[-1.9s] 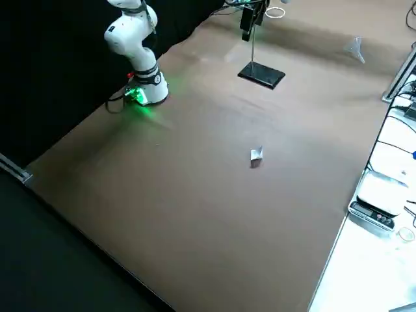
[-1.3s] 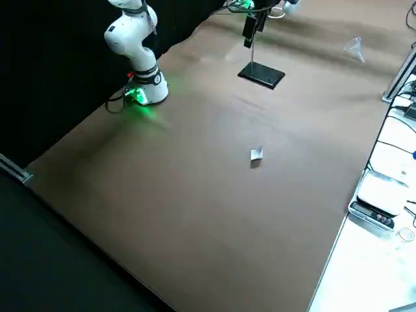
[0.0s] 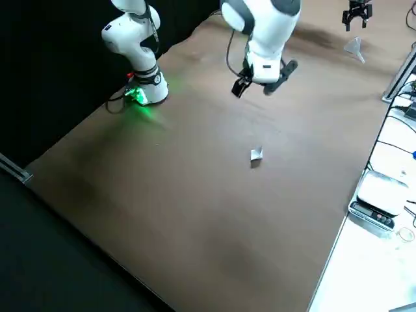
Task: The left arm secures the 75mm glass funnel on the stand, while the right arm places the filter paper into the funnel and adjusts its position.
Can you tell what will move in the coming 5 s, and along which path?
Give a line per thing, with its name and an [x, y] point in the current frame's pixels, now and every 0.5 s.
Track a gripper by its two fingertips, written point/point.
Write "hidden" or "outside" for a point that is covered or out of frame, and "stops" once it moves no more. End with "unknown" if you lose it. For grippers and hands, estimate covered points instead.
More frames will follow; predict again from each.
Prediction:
clear glass funnel: [354, 49] [354, 49] [355, 49] [356, 49] [359, 48] [363, 47] [364, 36] [362, 21] [361, 5] [350, 3] [337, 4]
robot's left gripper: [364, 25]/[349, 29] [366, 31]/[350, 35] [365, 38]/[354, 41] [367, 38]/[359, 40] [366, 38]/[362, 39] [365, 38]/[365, 38] [379, 24]/[378, 24] [378, 2]/[377, 3] outside outside outside
robot's right gripper: [239, 95]/[255, 79] [236, 119]/[255, 107] [236, 127]/[257, 122] [248, 137]/[266, 138] [253, 141]/[269, 143] [255, 147]/[270, 150] [257, 150]/[271, 153] [257, 150]/[270, 154] [258, 152]/[269, 155] stops

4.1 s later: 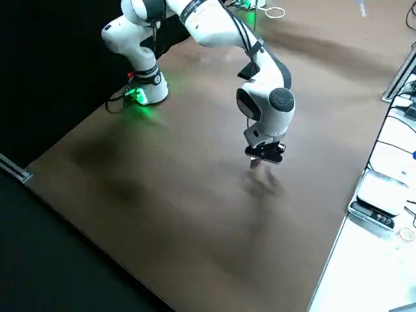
clear glass funnel: [361, 3] [348, 3] [335, 4] [326, 4] [326, 3] [325, 3] [325, 3] [324, 4] [321, 3] hidden hidden
white folded filter paper: [257, 154] [257, 155] [257, 155] [257, 155] [257, 152] [260, 136] [263, 118] [267, 90] stops
robot's right gripper: [258, 152]/[269, 155] [259, 153]/[267, 156] [261, 154]/[266, 155] [262, 154]/[263, 155] [265, 153]/[265, 154] [265, 142]/[265, 142] [271, 116]/[271, 116] [275, 88]/[275, 88] stops

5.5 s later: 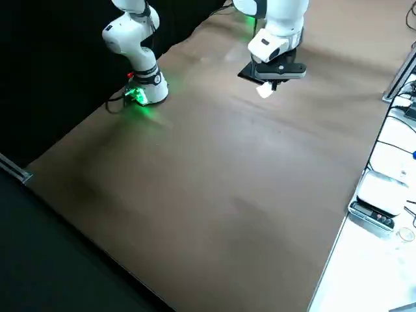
white folded filter paper: [265, 90] [265, 90] [265, 90] [265, 90] [265, 90] [265, 90] [265, 90] [266, 88] [269, 84] [273, 67] [278, 46]
robot's right gripper: [274, 88]/[274, 88] [274, 88]/[274, 88] [274, 88]/[274, 88] [274, 88]/[274, 88] [274, 88]/[274, 88] [274, 88]/[274, 88] [273, 88]/[274, 88] [273, 88]/[274, 88] [275, 86]/[275, 86] [286, 58]/[286, 58] [289, 35]/[289, 34]

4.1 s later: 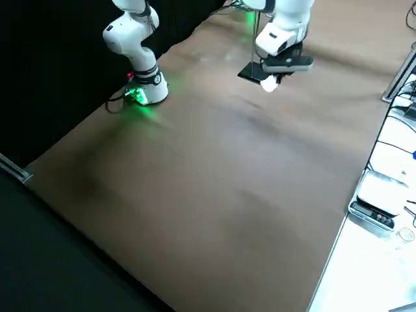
white folded filter paper: [270, 83] [274, 62] [279, 40] [283, 20] [280, 10] [277, 2] [275, 4] [274, 6] [272, 8] [274, 10] [274, 12]
robot's right gripper: [277, 82]/[277, 82] [286, 50]/[286, 50] [290, 28]/[291, 28] [290, 17]/[291, 17] [288, 5]/[289, 5] outside outside [278, 3]/[279, 3] [278, 5]/[279, 4] [275, 5]/[283, 4] [280, 10]/[290, 8]

